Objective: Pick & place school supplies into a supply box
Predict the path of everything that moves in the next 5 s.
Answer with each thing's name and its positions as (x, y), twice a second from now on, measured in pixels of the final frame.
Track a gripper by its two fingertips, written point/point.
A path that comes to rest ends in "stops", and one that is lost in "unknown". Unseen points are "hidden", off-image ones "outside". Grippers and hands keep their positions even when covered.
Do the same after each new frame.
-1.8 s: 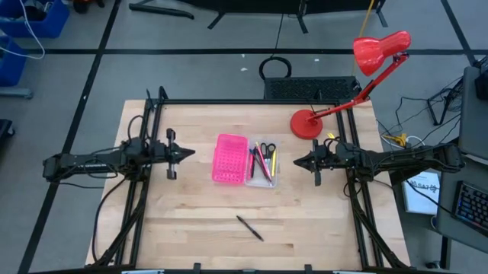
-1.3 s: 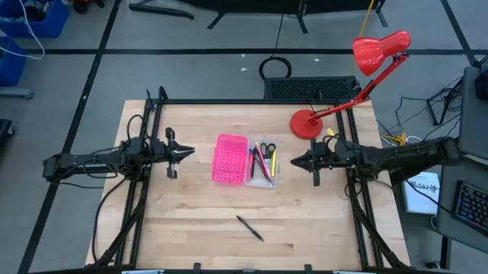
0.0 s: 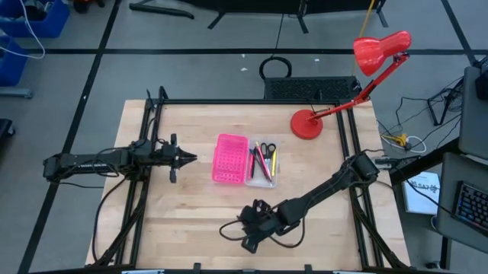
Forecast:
black pen: (250, 228) (250, 229) (250, 230) (249, 231) (249, 218) (255, 178) (259, 164) stops
robot's right gripper: (240, 231)/(241, 228) (246, 241)/(250, 230) (254, 237)/(256, 228) (261, 230)/(261, 227) (256, 228)/(256, 227) (256, 182)/(257, 181) (258, 164)/(259, 164) (260, 165)/(261, 165) (258, 166)/(262, 165) (261, 158)/(264, 154) (287, 144)/(287, 144)

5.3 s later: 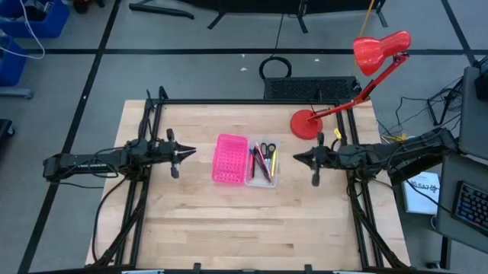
robot's left gripper: (196, 148)/(197, 151) (196, 155)/(196, 155) (193, 159)/(193, 159) (185, 167)/(185, 167) (193, 164)/(193, 164) (192, 161)/(192, 161) (194, 160)/(194, 160) stops
robot's right gripper: (293, 154)/(293, 154) (305, 158)/(305, 158) (306, 160)/(306, 160) (312, 160)/(312, 160) (307, 159)/(307, 159) (305, 155)/(305, 155) stops

